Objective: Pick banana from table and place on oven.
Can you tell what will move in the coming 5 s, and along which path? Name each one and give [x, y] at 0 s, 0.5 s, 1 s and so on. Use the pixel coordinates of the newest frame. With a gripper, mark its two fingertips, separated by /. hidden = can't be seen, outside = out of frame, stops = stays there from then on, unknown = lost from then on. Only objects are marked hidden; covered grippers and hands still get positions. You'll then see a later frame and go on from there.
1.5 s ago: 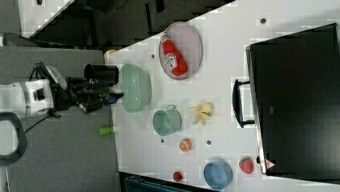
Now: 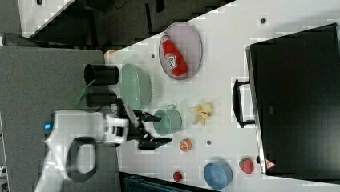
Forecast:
peeled yellow plush banana: [201, 113] [201, 113] [201, 113] [200, 111] [184, 109] [160, 107] [140, 104] [162, 103] [231, 108] [298, 112] [297, 113]
black two-finger robot gripper: [161, 118]/[172, 139] [172, 109]/[184, 126] [185, 113]/[197, 128] [190, 112]/[198, 121] [174, 110]/[181, 116] [149, 109]/[157, 115] [129, 107]/[136, 114] [149, 107]/[157, 114] [216, 110]/[224, 120] [280, 114]/[288, 126] [271, 116]/[279, 125]

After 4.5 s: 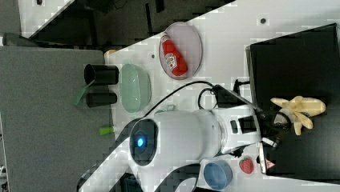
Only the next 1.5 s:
black two-finger robot gripper: [280, 114]/[288, 126] [271, 116]/[279, 125] [255, 117]/[264, 125] [158, 106]/[182, 127]

